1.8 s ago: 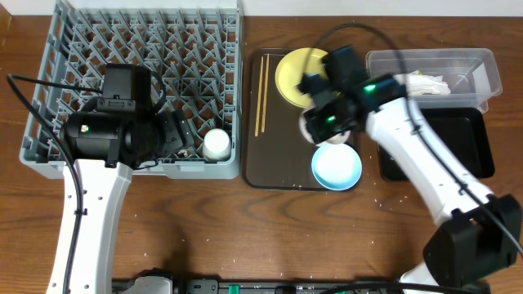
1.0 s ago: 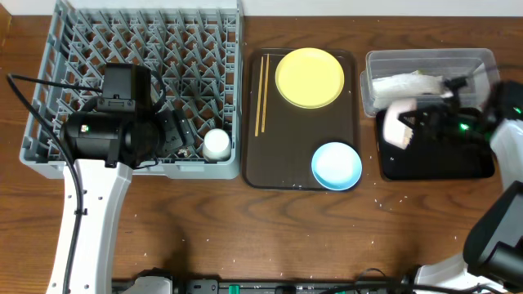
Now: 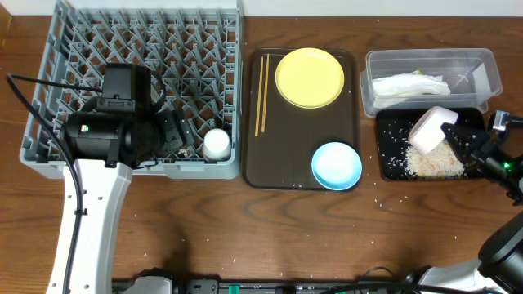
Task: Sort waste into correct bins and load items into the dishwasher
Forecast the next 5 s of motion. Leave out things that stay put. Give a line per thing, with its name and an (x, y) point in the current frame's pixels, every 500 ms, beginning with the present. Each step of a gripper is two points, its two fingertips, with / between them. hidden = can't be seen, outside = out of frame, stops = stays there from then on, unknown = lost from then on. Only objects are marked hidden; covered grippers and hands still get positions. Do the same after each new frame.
pale pink bowl: (432, 130) (431, 132) (431, 131) (430, 129) (377, 120) (324, 110) (292, 127) (293, 139) stops
robot's left gripper: (148, 146)/(187, 131) (148, 146)/(187, 131) (148, 146)/(187, 131) (148, 146)/(187, 131) (148, 146)/(187, 131) (148, 146)/(187, 131) (148, 146)/(187, 131) (148, 146)/(187, 131) (148, 146)/(187, 131) (188, 130)/(227, 125) (257, 136)/(291, 138)
robot's right gripper: (444, 125)/(444, 125) (444, 124)/(444, 124) (446, 122)/(446, 122) (445, 120)/(445, 120) (390, 102)/(390, 102) (307, 93)/(307, 93) (270, 133)/(270, 133) (275, 145)/(275, 145) (268, 136)/(276, 134) (326, 85)/(350, 85) (346, 84)/(371, 87)

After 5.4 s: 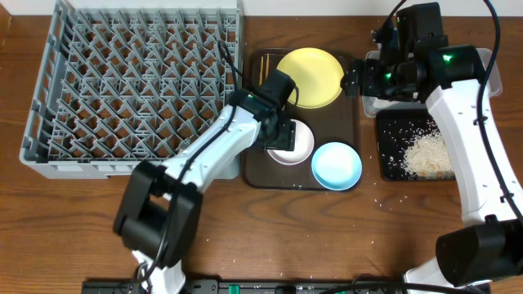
pale pink bowl: (290, 141) (290, 141) (292, 138) (290, 137) (286, 137) (287, 137) (288, 137) (290, 137) (295, 137) hidden (177, 67)
robot's left gripper: (261, 140)/(289, 142) (268, 142)/(280, 142) (271, 138)/(272, 138) (268, 135)/(269, 135) (245, 104)/(247, 104) (253, 121)/(276, 119) (260, 145)/(279, 139) (269, 149)/(279, 145) (275, 147)/(276, 147) (255, 105)/(257, 105) (170, 69)/(171, 69)
robot's right gripper: (342, 83)/(378, 87) (345, 82)/(384, 87) (393, 67)/(434, 82) (453, 66)/(494, 91) stops

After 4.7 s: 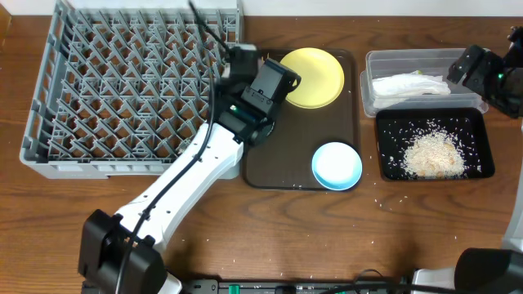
pale pink bowl: hidden (177, 67) (189, 77) (202, 86) (207, 95) (208, 104) stops
light blue bowl: (337, 166) (337, 166) (337, 166) (337, 166) (337, 166) (337, 166) (337, 166) (337, 166) (337, 166) (336, 164) (327, 155)
robot's left gripper: (225, 84)/(226, 84) (160, 70)/(161, 70) (171, 78)/(171, 78) (187, 85)/(188, 85) (203, 97)/(213, 101) (227, 92)/(253, 96) (291, 137)/(315, 141) (306, 160)/(330, 164) (313, 163)/(324, 165) (316, 164)/(318, 164) (308, 152)/(309, 152)

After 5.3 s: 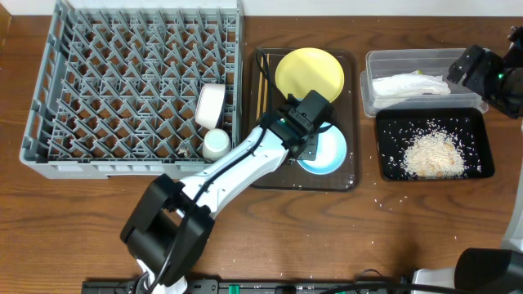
light blue bowl: (321, 149) (274, 82) (191, 10) (185, 21) (193, 37) (198, 47) (213, 57) (217, 68) stops
robot's left gripper: (297, 144)/(299, 145) (250, 88)/(251, 88) (170, 9)/(172, 9) (167, 22)/(168, 22) (175, 35)/(176, 35) (181, 52)/(183, 52) (213, 55)/(225, 57) (218, 55)/(238, 62) (250, 44)/(280, 50) (283, 90)/(308, 88) (283, 98)/(300, 92)

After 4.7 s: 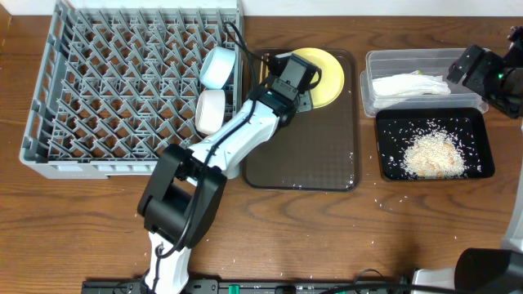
yellow plate: (310, 78) (308, 81) (307, 84) (302, 102) (306, 100) (309, 99) (310, 99) (316, 106) (318, 113) stops
robot's left gripper: (282, 95)/(303, 91) (282, 104)/(299, 98) (280, 111)/(291, 107) (268, 125)/(280, 122) (279, 120)/(289, 117) (281, 120)/(288, 118) (283, 119)/(286, 118) (282, 117)/(284, 116) (283, 106)/(284, 106) (275, 105)/(287, 101) (273, 112)/(284, 108)

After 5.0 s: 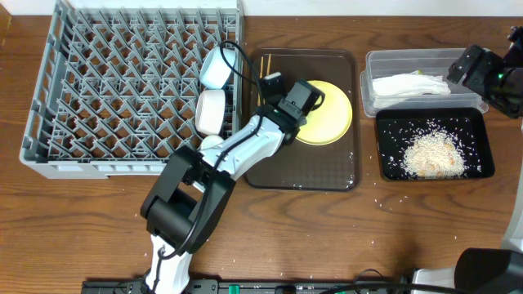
yellow plate: (318, 113) (318, 113) (317, 107) (315, 82) (248, 53) (177, 37) (159, 47) (159, 63) (143, 66) (140, 65) (137, 60)
robot's left gripper: (273, 112)/(284, 108) (276, 114)/(285, 112) (283, 109)/(284, 109) (276, 77)/(277, 77) (181, 39)/(183, 38) (120, 23)/(122, 23) (122, 34)/(123, 35) (122, 40)/(137, 43) (154, 43)/(165, 46) (179, 62)/(180, 62) (184, 69)/(185, 69)

